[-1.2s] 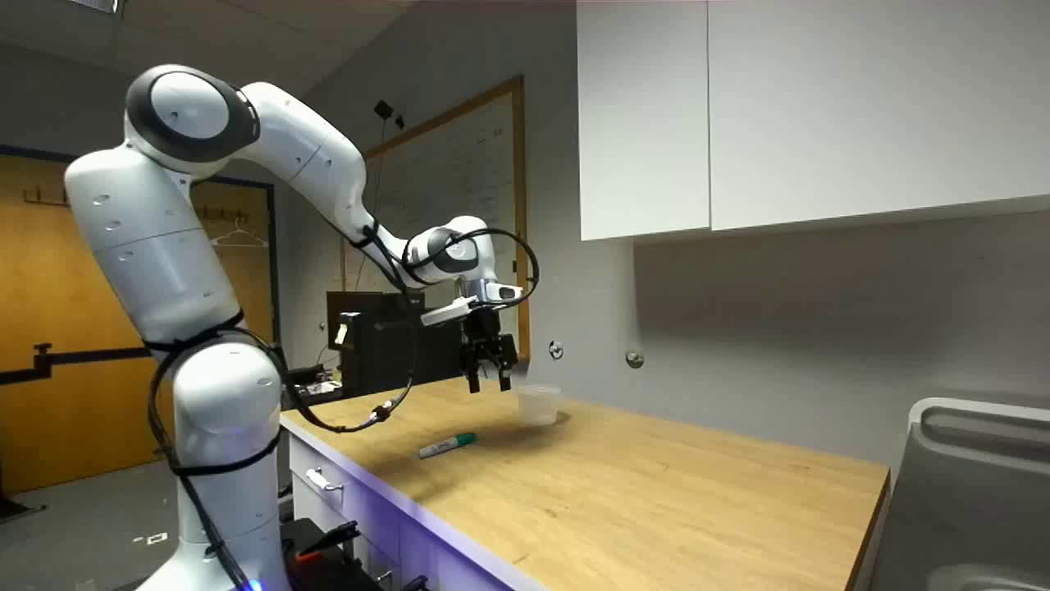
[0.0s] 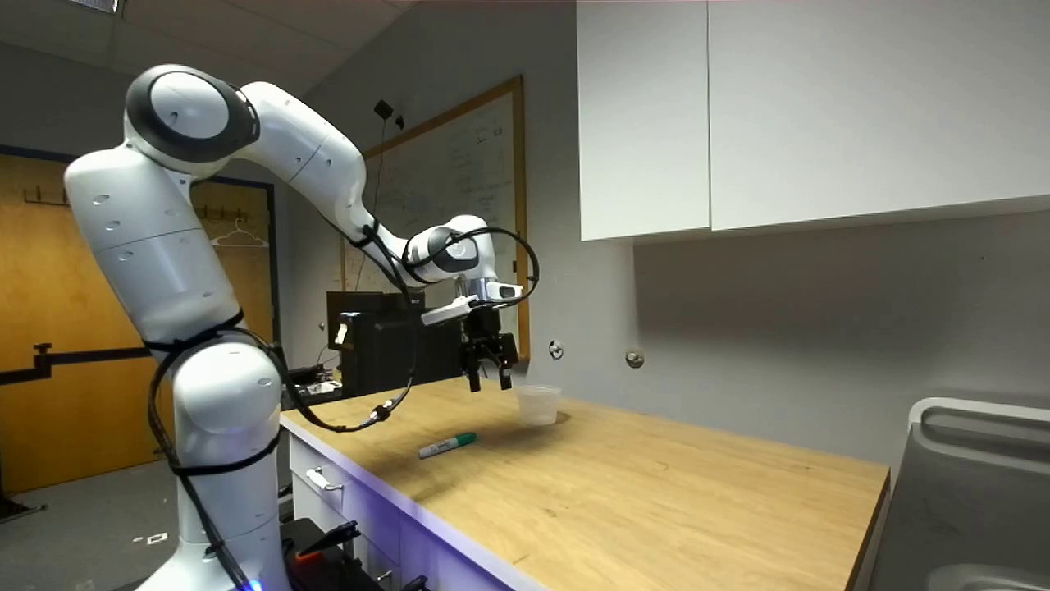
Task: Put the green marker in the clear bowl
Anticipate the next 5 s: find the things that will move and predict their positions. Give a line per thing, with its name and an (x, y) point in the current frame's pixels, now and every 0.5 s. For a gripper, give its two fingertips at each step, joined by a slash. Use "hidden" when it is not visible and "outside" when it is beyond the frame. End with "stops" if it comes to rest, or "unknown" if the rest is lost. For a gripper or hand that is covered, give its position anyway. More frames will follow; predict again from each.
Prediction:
green marker: (446, 445) (446, 445) (446, 445) (446, 445) (446, 445) (447, 445) (449, 445) (457, 429) (474, 395) (495, 357) (516, 342)
gripper: (508, 387)/(478, 390) (505, 392)/(476, 394) (497, 410)/(467, 410) (488, 421)/(458, 419) (483, 432)/(453, 429) (476, 446)/(456, 443) (471, 444)/(463, 443) (477, 429)/(470, 428) (498, 386)/(492, 387) (516, 345)/(510, 347) (533, 328)/(528, 330)

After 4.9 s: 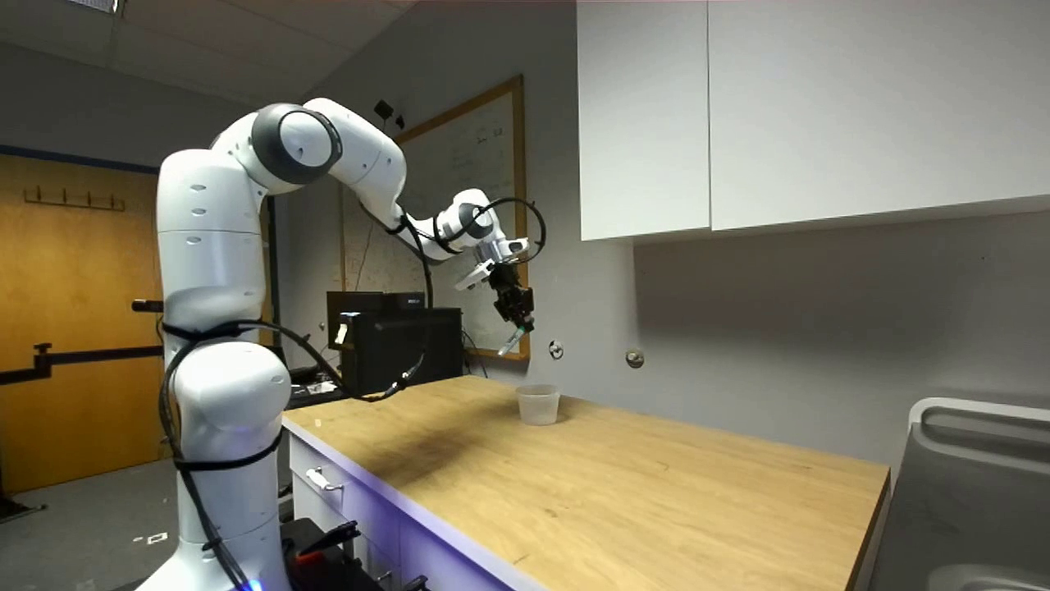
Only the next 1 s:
green marker: (514, 340) (529, 354) (539, 370)
gripper: (531, 328)/(525, 329) (546, 340)/(540, 342) (558, 356)/(551, 357)

